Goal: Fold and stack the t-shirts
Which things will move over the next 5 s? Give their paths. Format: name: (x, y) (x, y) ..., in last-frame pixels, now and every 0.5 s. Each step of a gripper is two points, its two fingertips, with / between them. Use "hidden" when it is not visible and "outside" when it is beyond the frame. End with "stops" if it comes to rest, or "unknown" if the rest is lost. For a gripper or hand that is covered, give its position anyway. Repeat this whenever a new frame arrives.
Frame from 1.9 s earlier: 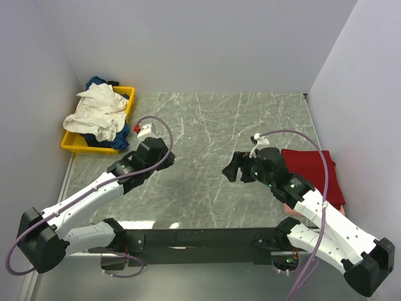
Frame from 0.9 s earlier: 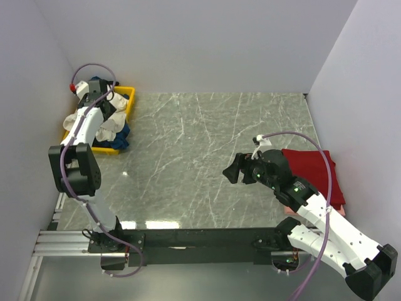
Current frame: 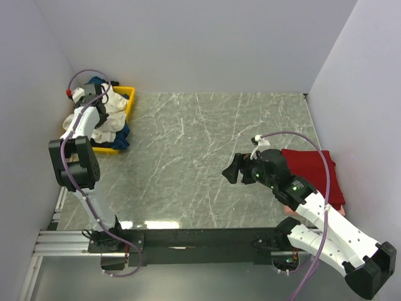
white t-shirt: (99, 113) (107, 112) (138, 118) (176, 129) (182, 137) (183, 140) (183, 140) stops
robot's left gripper: (98, 125)/(98, 125) (94, 83)/(94, 83) (158, 78)/(158, 78) (227, 121)/(227, 121) (251, 139)/(257, 139) (184, 132)/(191, 129) (143, 158)/(148, 154) (139, 156)/(145, 151) (140, 156)/(144, 151) (139, 155)/(139, 155) (135, 167)/(135, 167)
robot's right gripper: (223, 172)/(239, 170) (223, 172)/(239, 170) (224, 168)/(241, 167) (230, 166)/(247, 166) (231, 169)/(248, 171) (233, 166)/(251, 170) (242, 156)/(257, 163) (242, 155)/(256, 162) (242, 155)/(256, 162) (244, 150)/(258, 159) (257, 140)/(267, 152)

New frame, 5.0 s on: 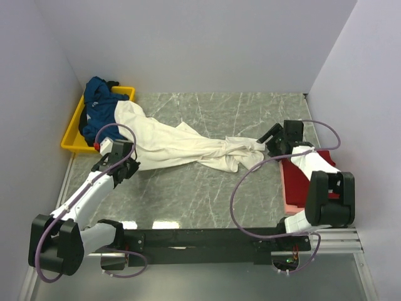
white t-shirt: (182, 144) (182, 144) (184, 141) (200, 131) (200, 127) (210, 136) (207, 88) (209, 70) (206, 128) (204, 141) (204, 146)
robot's left gripper: (135, 167)/(135, 167) (135, 167)/(135, 167) (128, 153)/(128, 153) (108, 112)/(108, 112) (83, 92)/(83, 92) (101, 68)/(101, 68) (114, 29)/(114, 29) (105, 52)/(105, 52) (127, 151)/(127, 151) (119, 170)/(119, 170) (118, 179)/(119, 176)
robot's right gripper: (258, 141)/(268, 152) (257, 142)/(264, 151) (264, 132)/(264, 132) (289, 100)/(289, 100) (326, 87)/(326, 87) (318, 65)/(318, 65) (298, 33)/(298, 33) (295, 64)/(295, 64) (270, 152)/(270, 152) (265, 175)/(265, 175) (263, 180)/(269, 187)

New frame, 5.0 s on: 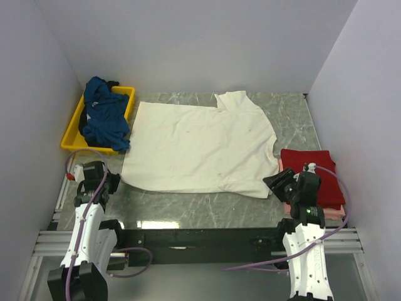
white t-shirt: (204, 147) (204, 149) (204, 149) (204, 149) (204, 149) (204, 149) (204, 149) (204, 149) (204, 149) (204, 152) (205, 156)
robot's right gripper: (264, 179)/(270, 186) (267, 171)/(273, 178) (250, 179)/(257, 185) (237, 188)/(245, 191) (237, 199)/(246, 201) (242, 176)/(250, 180) (238, 178)/(246, 181) (241, 182)/(241, 183) (241, 183)/(241, 183) (235, 210)/(235, 210) (228, 219)/(233, 221)

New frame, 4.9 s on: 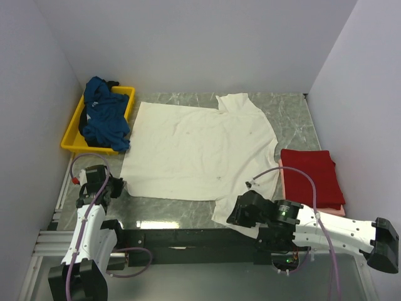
robot's left gripper: (124, 183)/(124, 182) (124, 183)/(125, 182) (125, 183)/(125, 182) (125, 183)/(125, 182) (125, 183)/(125, 182) (124, 181)/(124, 181) (123, 180)/(123, 180) (124, 180)/(124, 180) (120, 184)/(121, 182) (118, 188)/(118, 186) (115, 195)/(116, 188)
robot's right gripper: (228, 220)/(231, 221) (243, 223)/(249, 227) (246, 228)/(254, 233) (248, 213)/(258, 218) (245, 224)/(255, 228) (250, 221)/(250, 221) (247, 223)/(258, 227) (247, 226)/(250, 227) (248, 222)/(248, 222) (248, 207)/(248, 207) (249, 203)/(249, 203)

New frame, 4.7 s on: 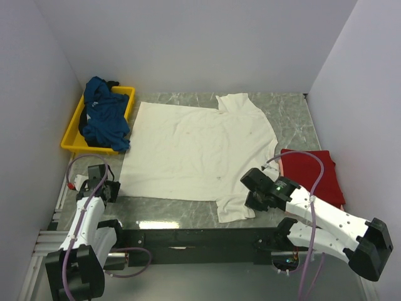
white t-shirt: (204, 154) (204, 154) (204, 154) (204, 154) (205, 153) (206, 147) (205, 143) (204, 139) stops
robot's left gripper: (116, 194)/(117, 188) (113, 195)/(116, 187) (118, 194)/(119, 190) (116, 188)/(116, 188) (114, 185)/(114, 185) (124, 156)/(124, 156) (127, 150)/(127, 150) (127, 146)/(127, 146) (128, 143)/(128, 143) (129, 139)/(129, 139) (128, 139)/(137, 129)
robot's right gripper: (249, 205)/(249, 205) (248, 200)/(248, 200) (249, 198)/(249, 198) (250, 202)/(250, 202) (256, 210)/(256, 210) (245, 178)/(245, 178) (245, 154)/(245, 154) (251, 148)/(251, 148) (256, 145)/(256, 145) (257, 145)/(257, 145) (251, 134)/(261, 143)

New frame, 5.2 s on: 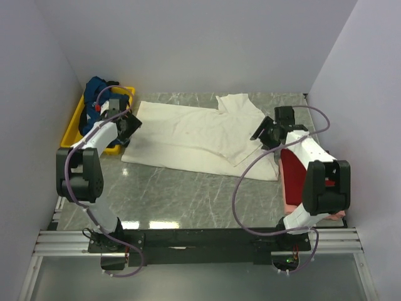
white t-shirt: (204, 137) (204, 137) (204, 137) (204, 137) (204, 137) (204, 137) (204, 138) (203, 143) (202, 148) (201, 153) (199, 158)
robot's left gripper: (129, 138)/(139, 127) (140, 147)/(151, 136) (140, 149)/(151, 138) (141, 147)/(152, 137) (144, 147)/(156, 137) (142, 149)/(152, 139) (139, 157)/(148, 146) (135, 162)/(142, 150) (131, 178)/(137, 164) (128, 189)/(133, 175) (128, 151)/(137, 138)
robot's right gripper: (251, 139)/(261, 147) (237, 154)/(246, 160) (239, 158)/(241, 159) (237, 148)/(237, 148) (229, 133)/(233, 137) (238, 133)/(245, 139) (253, 159)/(259, 166) (256, 160)/(262, 168) (257, 171)/(263, 178) (259, 184)/(265, 191) (257, 160)/(264, 167)

